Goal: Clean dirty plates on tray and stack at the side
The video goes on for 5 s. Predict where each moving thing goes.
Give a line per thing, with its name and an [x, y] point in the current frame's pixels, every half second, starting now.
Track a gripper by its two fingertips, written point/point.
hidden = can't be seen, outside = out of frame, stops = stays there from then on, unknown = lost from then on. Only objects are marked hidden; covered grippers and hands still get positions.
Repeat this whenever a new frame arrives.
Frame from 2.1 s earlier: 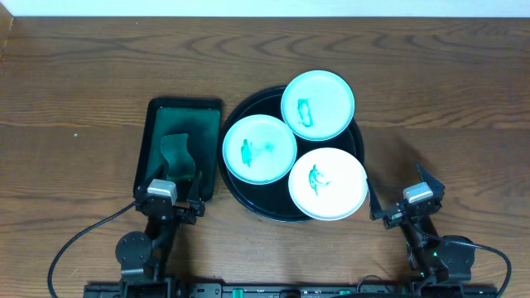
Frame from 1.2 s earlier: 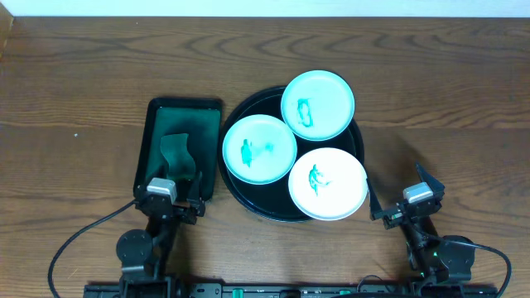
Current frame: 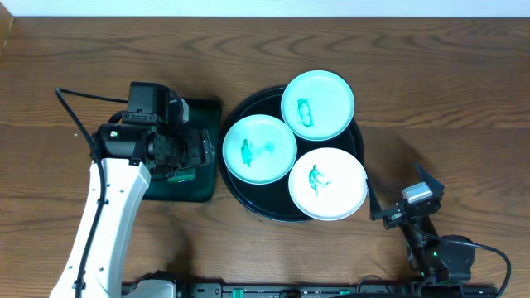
robot's left gripper: [180, 157]/[212, 151] [178, 157]/[211, 151] [178, 158]/[211, 151] [177, 156]/[210, 150] [177, 156]/[210, 150] [177, 156]/[210, 150] [177, 156]/[210, 150] [177, 156]/[210, 150] [181, 155]/[204, 150] [177, 154]/[195, 151] [171, 155]/[184, 151]
robot's right gripper: [367, 180]/[412, 164] [359, 185]/[396, 168] [349, 194]/[374, 175] [328, 167]/[364, 152] [267, 184]/[297, 164] [274, 147]/[306, 145] [278, 149]/[303, 147] [285, 145]/[293, 146] [292, 146]/[292, 146] stops

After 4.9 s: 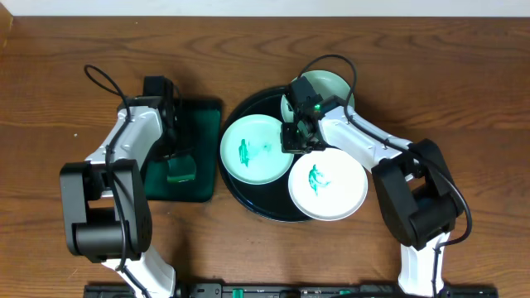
green sponge: [179, 158] [182, 156] [185, 140] hidden hidden [191, 151] [205, 157] [237, 150] [245, 148] [242, 148] [256, 153]
robot's left gripper: [169, 155]/[184, 151] [183, 153]/[184, 153] [184, 131]/[186, 131] [172, 92]/[174, 92] [169, 112]/[171, 111] [187, 146]/[189, 146] [205, 143]/[207, 143] [244, 142]/[245, 142] [270, 148]/[272, 148] [237, 143]/[239, 142] [245, 144]/[247, 144]

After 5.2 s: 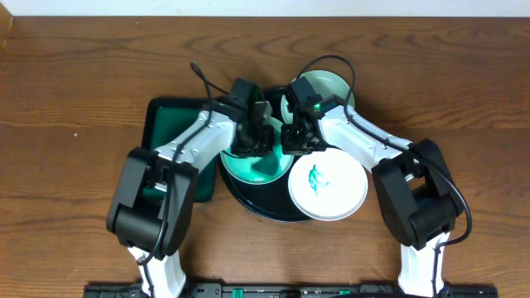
green sponge: [264, 156] [252, 148] [241, 147] [237, 151] [192, 146] [184, 150] stops
mint green plate: [257, 149] [257, 149] [257, 149] [257, 149] [257, 150] [256, 153] [267, 145] [281, 136] [290, 128] [289, 123] [289, 118]
robot's left gripper: [269, 150]/[271, 150] [241, 139]/[243, 138] [228, 144]/[229, 144] [233, 144]/[235, 143] [183, 132]/[184, 131] [178, 143]/[180, 142] [178, 144]/[180, 143] [178, 144]/[180, 143] [157, 147]/[186, 136] stops
robot's right gripper: [292, 150]/[292, 150] [292, 150]/[292, 150] [292, 151]/[292, 151] [293, 151]/[293, 151] [293, 151]/[293, 151] [290, 147]/[290, 147] [293, 137]/[293, 137] [314, 111]/[314, 111] [318, 103]/[318, 103] [291, 99]/[291, 99] [286, 104]/[286, 104]

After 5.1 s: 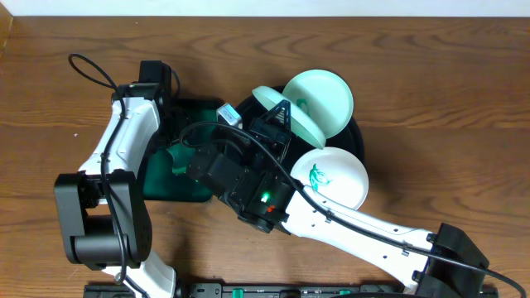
mint green plate: [289, 117] [278, 114] [279, 114] [287, 113] [341, 106] [395, 99] [408, 106] [402, 113] stops
white plate: [328, 184] [328, 184] [328, 184] [328, 184] [328, 184] [328, 184] [328, 184] [328, 184] [323, 183] [315, 182] [307, 181]
robot's right gripper: [287, 104]/[287, 104] [281, 101]/[281, 101] [282, 101]/[282, 101] [293, 99]/[293, 99] [317, 103]/[317, 103] [451, 97]/[451, 97] [438, 127]/[438, 127] [434, 100]/[456, 111] [360, 168]/[398, 186] [360, 192]/[368, 198] [354, 185]/[354, 185]

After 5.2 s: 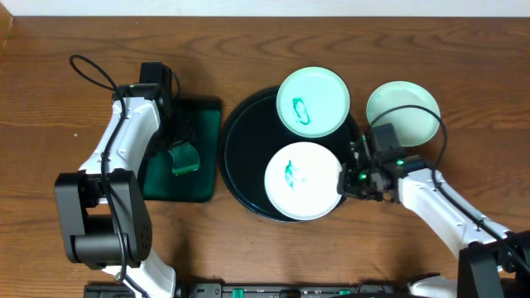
green sponge: [182, 153] [181, 154] [180, 154] [175, 132] [166, 79] [162, 73] [167, 95] [177, 132] [183, 154] [196, 151] [248, 154]
white plate: [304, 180] [300, 174] [298, 170] stops
robot's left gripper: [157, 150]/[185, 139] [163, 145]/[183, 137] [177, 154]/[179, 153] [182, 139]/[184, 138] [173, 96]/[175, 96] [166, 89]/[168, 88] [165, 96]/[168, 96] [174, 143]/[176, 142] [179, 153]/[181, 152] [187, 147]/[189, 146] [254, 147]/[256, 147]
robot's right gripper: [338, 185]/[338, 185] [331, 172]/[331, 172] stops

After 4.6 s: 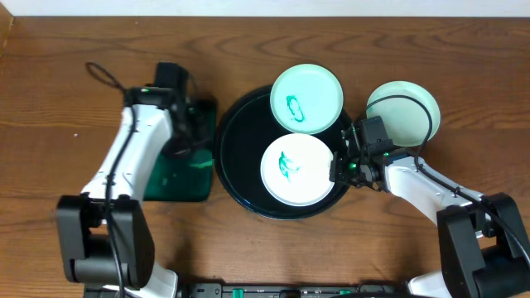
green sponge: [199, 150] [260, 156] [288, 169] [303, 177] [277, 164] [305, 178] [282, 159] [249, 139] [192, 129] [176, 140] [173, 142]
robot's left gripper: [197, 146]/[199, 145] [263, 151]/[265, 151] [296, 166]/[298, 166] [314, 180]/[316, 180] [265, 161]/[267, 161] [317, 184]/[319, 184] [276, 154]/[278, 154] [254, 139]/[256, 139] [176, 122]/[179, 122] [158, 135]/[187, 126] [158, 137]/[188, 127]
robot's right gripper: [331, 172]/[331, 172] [331, 172]/[331, 172] [331, 172]/[331, 172] [331, 172]/[331, 172] [329, 173]/[329, 173] [329, 173]/[329, 173] [329, 173]/[329, 173] [329, 173]/[329, 173] [329, 174]/[329, 174] [330, 174]/[330, 174] [336, 156]/[336, 156]

